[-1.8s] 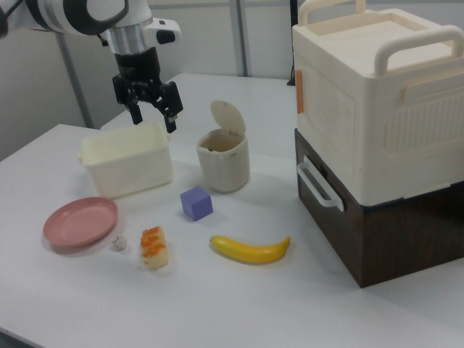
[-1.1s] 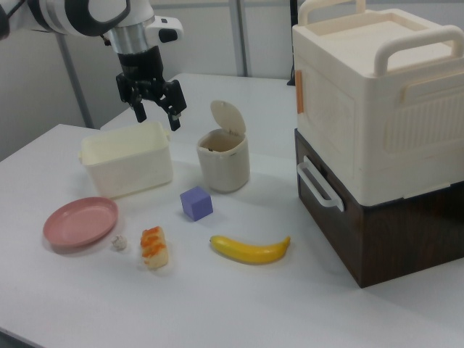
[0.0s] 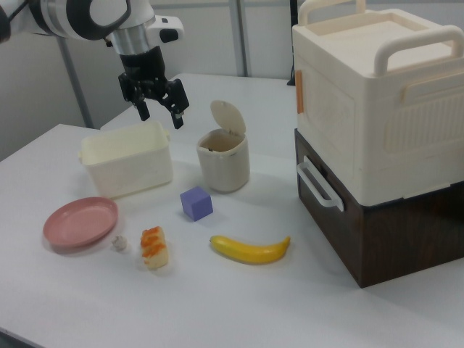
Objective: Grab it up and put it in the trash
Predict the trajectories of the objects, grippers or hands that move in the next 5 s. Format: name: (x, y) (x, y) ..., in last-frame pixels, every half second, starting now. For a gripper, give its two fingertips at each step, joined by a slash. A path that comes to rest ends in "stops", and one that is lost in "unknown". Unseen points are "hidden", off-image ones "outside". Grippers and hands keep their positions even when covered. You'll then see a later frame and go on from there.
crumpled white paper ball: (119, 243) (119, 243) (119, 243) (119, 243) (119, 243) (119, 243) (120, 243) (121, 242) (122, 241) (123, 237) (125, 234)
gripper: (179, 127)/(148, 120) (150, 165)/(118, 161) (126, 213)/(94, 223) (135, 220)/(104, 235) (135, 222)/(108, 232) (133, 233)/(107, 245) (132, 235)/(109, 246) (133, 237)/(111, 248) (131, 242)/(122, 247) (132, 236)/(126, 239) (141, 220)/(116, 234)

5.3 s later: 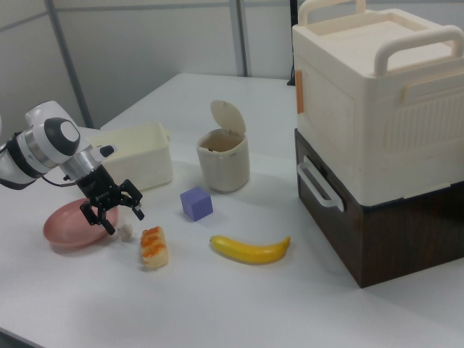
crumpled white paper ball: (125, 232) (127, 230) (130, 223) (134, 206) (158, 176) (193, 142) (208, 136) (219, 136) hidden hidden hidden
pink plate: (80, 223) (78, 224) (78, 227) (84, 232) stops
gripper: (142, 219)/(115, 232) (144, 222)/(117, 235) (137, 230)/(129, 234) (138, 221)/(132, 223) (173, 155)/(167, 155) (200, 141)/(196, 139) (214, 128)/(210, 125) (217, 131)/(203, 121) (187, 140)/(167, 137) (178, 125)/(152, 119) (163, 127)/(137, 119)

